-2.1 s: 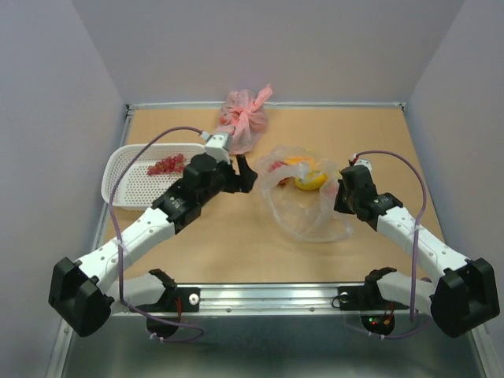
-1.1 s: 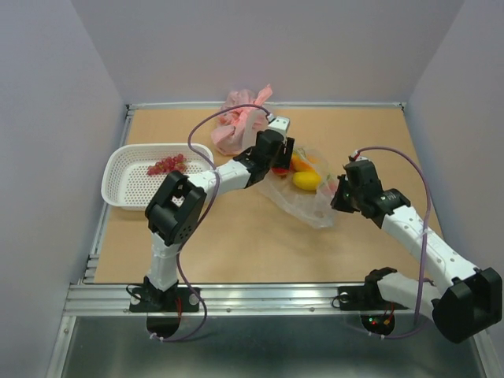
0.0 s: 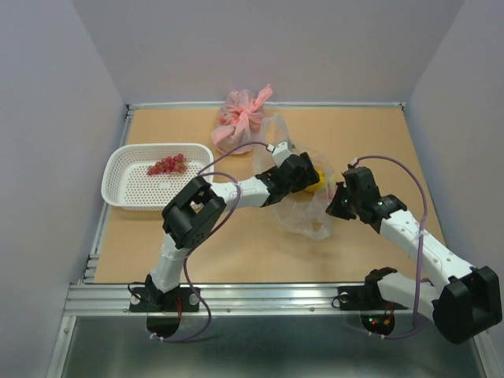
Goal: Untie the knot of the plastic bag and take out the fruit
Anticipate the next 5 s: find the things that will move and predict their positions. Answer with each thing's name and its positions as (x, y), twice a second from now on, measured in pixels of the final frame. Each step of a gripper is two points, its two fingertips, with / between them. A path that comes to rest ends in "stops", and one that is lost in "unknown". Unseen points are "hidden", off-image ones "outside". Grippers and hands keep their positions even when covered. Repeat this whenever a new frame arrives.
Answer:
clear plastic bag: (298, 181) (299, 179) (300, 180) (304, 190) (301, 189) (301, 189) (300, 189) (307, 195) (306, 197) (307, 205) (302, 206)
yellow mango: (313, 182) (310, 185) (300, 189) (273, 186) (195, 177) (169, 183) (169, 192) (166, 190) stops
bright red apple: (331, 190) hidden hidden (321, 186) (322, 185) (323, 185) (323, 185) (322, 184) (321, 189) (320, 196) (320, 195)
dark red round fruit: hidden hidden (289, 163) hidden (283, 173) (283, 173) (283, 173) (284, 172) hidden (295, 171) hidden
orange mango: (312, 172) hidden (312, 169) (306, 170) (307, 170) (307, 170) (307, 170) (307, 167) hidden (321, 176) (319, 173)
robot's left gripper: (297, 184)/(318, 175) (302, 184)/(319, 175) (288, 185)/(304, 179) (273, 164)/(290, 166) (171, 164)/(189, 156) (141, 189)/(156, 173) (166, 166)/(187, 155) (263, 174)/(284, 181) (298, 180)/(318, 187) (311, 184)/(332, 193) (294, 192)/(316, 201)
robot's right gripper: (328, 210)/(328, 210) (322, 210)/(322, 210) (327, 206)/(327, 206) (336, 205)/(336, 205) (338, 206)/(338, 206) (337, 204)/(337, 204) (328, 185)/(355, 191) (338, 189)/(340, 189) (340, 192)/(340, 192) (338, 213)/(338, 213) (335, 212)/(335, 212)

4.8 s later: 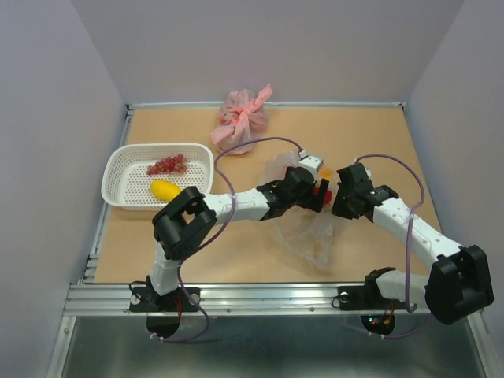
clear plastic bag: (304, 206) (300, 205) (298, 202) (297, 200) (304, 199) (303, 198) (300, 197) (300, 196) (301, 196) (306, 197) (305, 200)
yellow mango: (166, 190) (166, 190) (166, 190) (166, 190) (167, 190) (167, 191) (167, 191) (172, 191) (176, 190) stops
bright red apple: (321, 195) (319, 194) (315, 194) (311, 195) (296, 183) (205, 177) (148, 175) (137, 170) (134, 170) (133, 176) (132, 173)
orange mango: (320, 173) (318, 172) (318, 170) (318, 169) (318, 169) (318, 171) (318, 173) (317, 173) (317, 173) (317, 174) (312, 180)
robot's left gripper: (302, 191)/(323, 200) (302, 193)/(323, 203) (309, 182)/(330, 190) (308, 186)/(329, 191) (290, 178)/(311, 186) (169, 162)/(189, 150) (123, 182)/(137, 163) (120, 178)/(137, 158) (221, 170)/(246, 169) (270, 191)/(294, 202) (271, 204)/(294, 214)
robot's right gripper: (335, 213)/(335, 213) (333, 209)/(333, 209) (330, 210)/(330, 210) (330, 209)/(330, 209) (337, 207)/(337, 207) (339, 205)/(339, 205) (338, 203)/(338, 203) (336, 203)/(337, 203) (321, 184)/(347, 181) (311, 164)/(334, 159) (315, 165)/(315, 165)

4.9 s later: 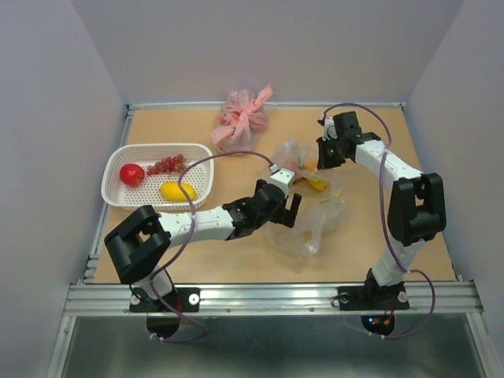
clear plastic bag: (307, 200) (295, 203) (297, 205) (295, 205) stops
bright red apple: (131, 175) (132, 165) (132, 165) (132, 165) (132, 165) (132, 165) hidden hidden (132, 165) stops
dark red round fruit: (293, 172) hidden hidden hidden (270, 195) (245, 166) (183, 167) (143, 184) hidden (139, 189) (139, 189)
orange mango: (315, 176) (296, 200) (296, 204) stops
robot's left gripper: (273, 202)/(296, 212) (268, 203)/(292, 211) (264, 200)/(289, 203) (255, 192)/(279, 191) (258, 188)/(278, 188) (253, 165)/(276, 164) (144, 170)/(161, 155) (128, 188)/(145, 170) (194, 166)/(218, 159) (273, 194)/(295, 195) (285, 205)/(304, 207)
robot's right gripper: (317, 167)/(317, 167) (304, 172)/(304, 172) (316, 183)/(317, 183) (316, 188)/(318, 189) (315, 191)/(316, 191) (319, 187)/(320, 187) (321, 184)/(322, 184) (321, 185)/(323, 186) (322, 187)/(324, 187) (324, 190)/(325, 190) (322, 193)/(323, 194)

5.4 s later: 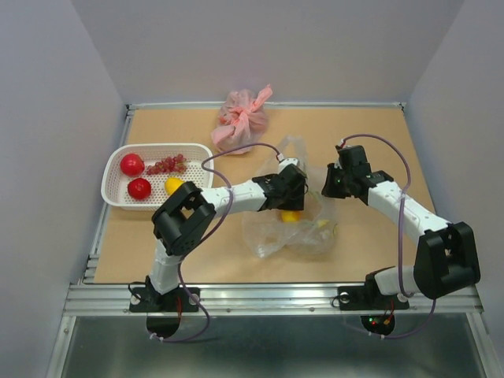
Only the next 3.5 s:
clear plastic bag: (291, 202) (292, 205) (292, 205) (300, 203) (358, 200) (384, 197) (394, 195) (394, 195)
yellow mango: (179, 188) (180, 189) (182, 188) (189, 182) stops
orange mango: (291, 207) (223, 160) (152, 179) (160, 188) stops
robot's left gripper: (286, 204)/(302, 206) (221, 150)/(237, 144) (135, 179)/(147, 167) (133, 179)/(154, 163) (101, 148)/(132, 134) (58, 214)/(88, 190) (46, 249)/(76, 225) (51, 251)/(79, 227)
robot's right gripper: (323, 192)/(324, 192) (326, 196)/(328, 196) (327, 193)/(329, 194) (335, 192)/(335, 192) (393, 180)/(409, 190) (411, 177)/(442, 193) (423, 188)/(457, 197) (414, 189)/(448, 196)

